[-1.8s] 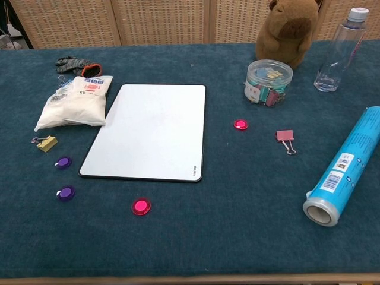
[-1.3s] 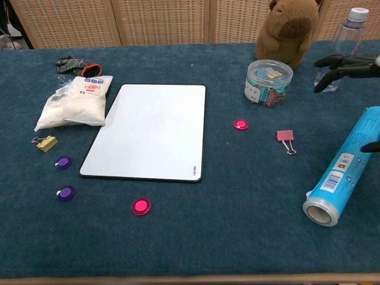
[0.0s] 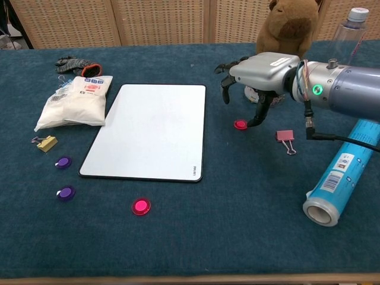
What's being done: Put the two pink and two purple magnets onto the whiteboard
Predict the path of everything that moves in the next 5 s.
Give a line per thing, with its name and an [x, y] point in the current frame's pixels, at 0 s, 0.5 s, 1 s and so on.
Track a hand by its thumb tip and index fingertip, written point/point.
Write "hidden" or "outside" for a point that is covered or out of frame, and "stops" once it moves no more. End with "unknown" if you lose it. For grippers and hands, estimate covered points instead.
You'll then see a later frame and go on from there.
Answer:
pink round magnet: [240, 124] [240, 124] [240, 124] [240, 124] [240, 124] [239, 123] [212, 124] [168, 138] [156, 149] [161, 154] [161, 156]
right robot hand: [248, 125]/[227, 103] [246, 126]/[229, 108] [245, 128]/[232, 113] [245, 130]/[232, 117] [244, 131]/[234, 120] [242, 131]/[233, 121] [214, 132]/[205, 120] [168, 146]/[162, 133] [156, 158]/[150, 144] [164, 151]/[152, 133] [236, 96]/[232, 78]

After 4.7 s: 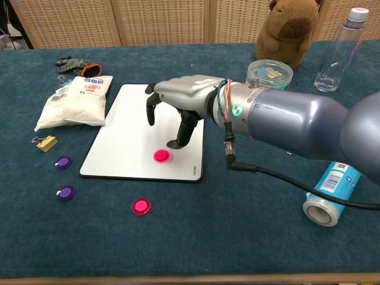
pink round magnet: [141, 206] [141, 206] [141, 206] [141, 206] [141, 206] [141, 206] [141, 206] [141, 206] [142, 205] [140, 203] [135, 185]
right robot hand: [167, 145]/[151, 125] [282, 63]/[285, 47] outside outside outside outside outside outside outside outside outside
left robot hand: outside outside [17, 61]/[30, 0] [28, 151]/[71, 104] [75, 191]/[109, 166] [106, 204]/[133, 186] [123, 211]/[148, 195] [129, 214]/[154, 198] [135, 214]/[155, 201] [135, 213]/[151, 201] [131, 195]/[145, 183]

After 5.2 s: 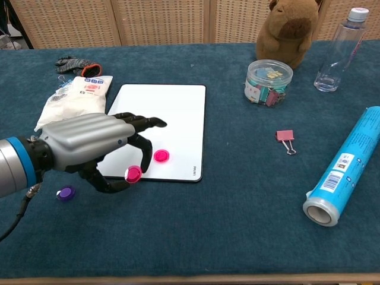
pink round magnet: [133, 174] [125, 147] [135, 150] stops
left robot hand: [129, 184]/[143, 172] [122, 156]/[134, 144] [132, 158]/[142, 147] [131, 159]/[144, 147] [122, 147]/[138, 130] [60, 156]/[78, 136] [50, 163]/[68, 144] [52, 168]/[67, 151] [54, 170]/[67, 154] [58, 170]/[70, 157] [61, 164]/[72, 151]

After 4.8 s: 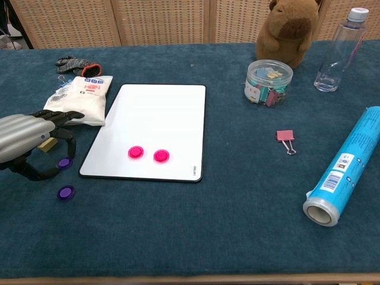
purple round magnet: [65, 163] [67, 148] [108, 113] [149, 125] [164, 134] [165, 138] stops
left robot hand: [59, 170]/[71, 157] [62, 155]/[74, 141] [104, 120]/[114, 107] [144, 131]/[155, 120] [160, 140]/[170, 129] [159, 140]/[173, 126] [120, 148]/[139, 132] [81, 164]/[105, 146] [58, 191]/[82, 174] [52, 199]/[76, 183] [56, 200]/[78, 184]

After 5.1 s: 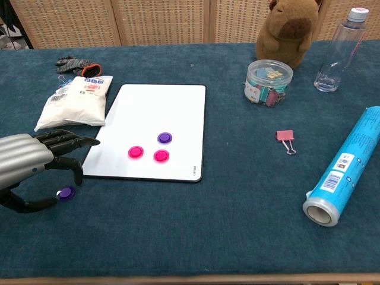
purple round magnet: [66, 193] [68, 192] [68, 191] [65, 179] [77, 143] [105, 123] [125, 128] [138, 132] stops
left robot hand: [57, 201]/[78, 185] [61, 201]/[81, 188] [62, 199]/[79, 188] [60, 188]/[75, 176] [73, 152]/[87, 140] [103, 132]/[114, 121] [123, 136]/[134, 126] [135, 140]/[146, 131] [136, 138]/[149, 127] [125, 125]/[141, 95] [109, 106]/[126, 54]

